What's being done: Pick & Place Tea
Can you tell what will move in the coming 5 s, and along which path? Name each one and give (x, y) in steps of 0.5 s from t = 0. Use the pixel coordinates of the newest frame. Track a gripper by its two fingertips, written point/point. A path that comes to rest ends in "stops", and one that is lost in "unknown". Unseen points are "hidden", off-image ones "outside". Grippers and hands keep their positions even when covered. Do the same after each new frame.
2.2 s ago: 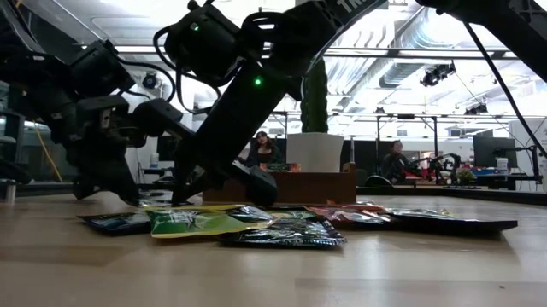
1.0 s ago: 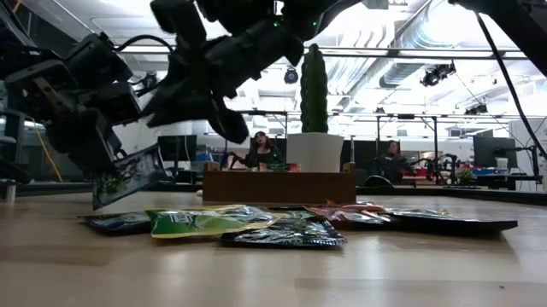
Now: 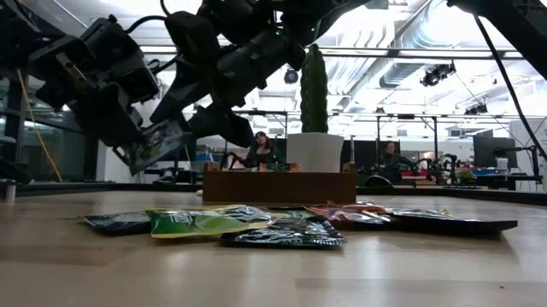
dark green tea packet: (156, 145) (158, 149) (165, 126) (174, 92) hidden hidden hidden hidden hidden hidden hidden
robot's left gripper: (139, 137)/(139, 137) (139, 137)/(138, 137) (162, 109)/(154, 98) (168, 56)/(161, 42) (172, 14)/outside (185, 5)/outside outside (224, 1)/outside (226, 2)/outside (242, 4)/outside outside
robot's right gripper: (154, 120)/(168, 140) (161, 131)/(162, 132) (169, 126)/(169, 126) (196, 21)/(196, 21) outside outside outside outside stops

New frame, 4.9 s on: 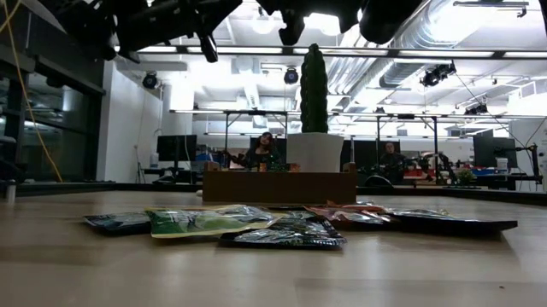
dark green tea packet: hidden hidden (235, 2) (252, 16) (261, 25) (270, 34) (279, 44) (279, 44) (279, 45) (279, 46) (284, 61)
robot's left gripper: outside outside (240, 15)/(240, 15) (249, 35)/(249, 35) (270, 48)/(270, 48) (273, 62)/(273, 62) (273, 63)/(273, 63) stops
robot's right gripper: outside outside outside outside outside/(294, 11) (284, 18)/(286, 31) (281, 23)/(283, 30) (280, 21)/(280, 22) (279, 19)/(281, 27) (277, 30)/(277, 31) (280, 38)/(280, 38)

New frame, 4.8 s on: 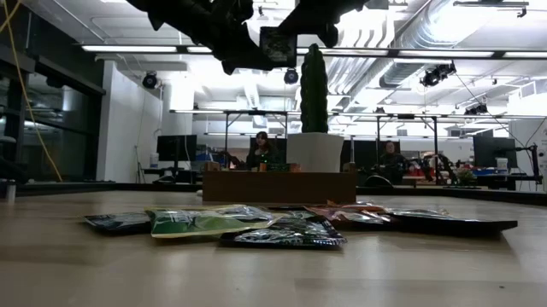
dark green tea packet: (279, 47) (293, 82) (307, 117) hidden hidden hidden hidden hidden hidden hidden hidden
robot's left gripper: (271, 66)/(271, 65) (262, 73)/(263, 66) (238, 85)/(234, 77) (224, 83)/(219, 68) (226, 81)/(221, 65) (227, 77)/(223, 61) (227, 75)/(221, 59) (228, 75)/(220, 58) (231, 91)/(223, 74) (230, 91)/(221, 74) (230, 108)/(222, 91)
robot's right gripper: (277, 33)/(277, 33) (296, 61)/(296, 61) (305, 99)/(305, 99) (315, 127)/(315, 127) (319, 131)/(319, 131) (319, 130)/(319, 131) (318, 126)/(321, 129) (340, 128)/(340, 128) (356, 183)/(356, 183) (378, 202)/(378, 202) (381, 212)/(381, 212)

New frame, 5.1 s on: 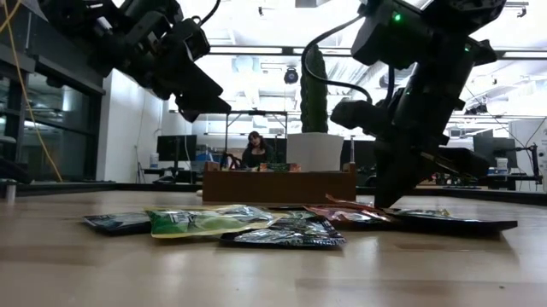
red tea packet: (353, 206) (339, 206) (331, 206) (329, 206) (325, 205) (317, 204) (318, 203) (320, 182) (322, 161) (309, 104) (287, 115)
robot's left gripper: (230, 108)/(222, 91) (225, 145)/(224, 124) (246, 175)/(258, 149) (280, 187)/(297, 163) (268, 197)/(289, 179) (280, 211)/(303, 189) (293, 206)/(306, 192) (301, 197)/(301, 197) (304, 166)/(304, 166) (294, 79)/(294, 79) (273, 115)/(273, 115)
robot's right gripper: (381, 212)/(381, 212) (372, 223)/(372, 223) (360, 222)/(360, 222) (357, 220)/(357, 220) (348, 215)/(348, 215) (337, 209)/(337, 209) (336, 208)/(336, 208) (331, 203)/(331, 203) (345, 118)/(345, 118) (362, 81)/(362, 81) (362, 82)/(362, 83)

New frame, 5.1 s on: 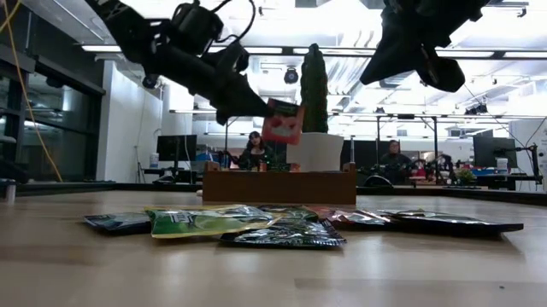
red tea packet: (283, 121) (284, 140) (283, 156) (281, 170) (280, 175) stops
robot's left gripper: (273, 112)/(273, 112) (277, 135)/(277, 135) (273, 143)/(273, 143) (270, 148)/(271, 146) (271, 138)/(274, 132) (270, 113)/(268, 104) (266, 98)/(261, 85) (266, 109)/(258, 92) (273, 111)/(267, 92) (276, 125)/(272, 103) (279, 142)/(277, 120)
robot's right gripper: (362, 83)/(362, 83) (360, 81)/(360, 81) (359, 80)/(360, 81) (359, 80)/(359, 80) (360, 80)/(360, 80) (361, 68)/(361, 68) (338, 106)/(338, 106) (345, 138)/(345, 139) (364, 152)/(364, 152) (369, 182)/(369, 182) (373, 228)/(373, 228)

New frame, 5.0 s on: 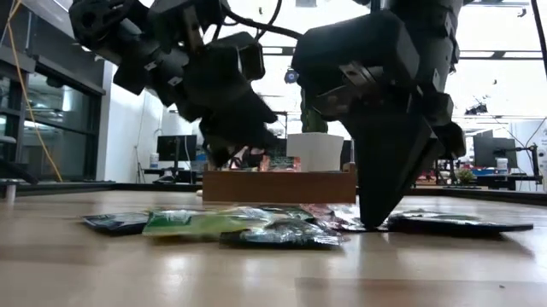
red tea packet: (348, 217) (349, 217) (336, 218) (323, 220) (327, 221) (329, 217) (330, 213) (331, 209) (327, 210) (320, 212) (316, 214)
green and yellow tea packet: (206, 223) (206, 223) (195, 223) (184, 223) (182, 223) (175, 222) stops
black tea packet with white lettering: (284, 234) (283, 235) (250, 238) (217, 241) (214, 242) (196, 244) (191, 245) stops
dark teal tea packet: (122, 223) (120, 223) (114, 222) (108, 221) stops
black and green tea packet: (458, 224) (468, 225) stops
robot's left gripper: (279, 142)/(277, 120) (276, 155)/(275, 134) (278, 157)/(278, 136) (286, 152)/(286, 131) (275, 183)/(278, 166) (292, 214)/(299, 194) (298, 207)/(305, 186) (308, 197)/(315, 174) (309, 197)/(318, 175) (307, 206)/(314, 188) (308, 204)/(308, 203)
robot's right gripper: (373, 228)/(373, 228) (369, 228)/(369, 228) (374, 200)/(374, 200) (370, 252)/(370, 252) (387, 267)/(387, 267) (383, 266)/(383, 266) (379, 264)/(379, 264) (377, 264)/(377, 264) (374, 263)/(374, 263) (365, 259)/(365, 259) (358, 248)/(358, 248)

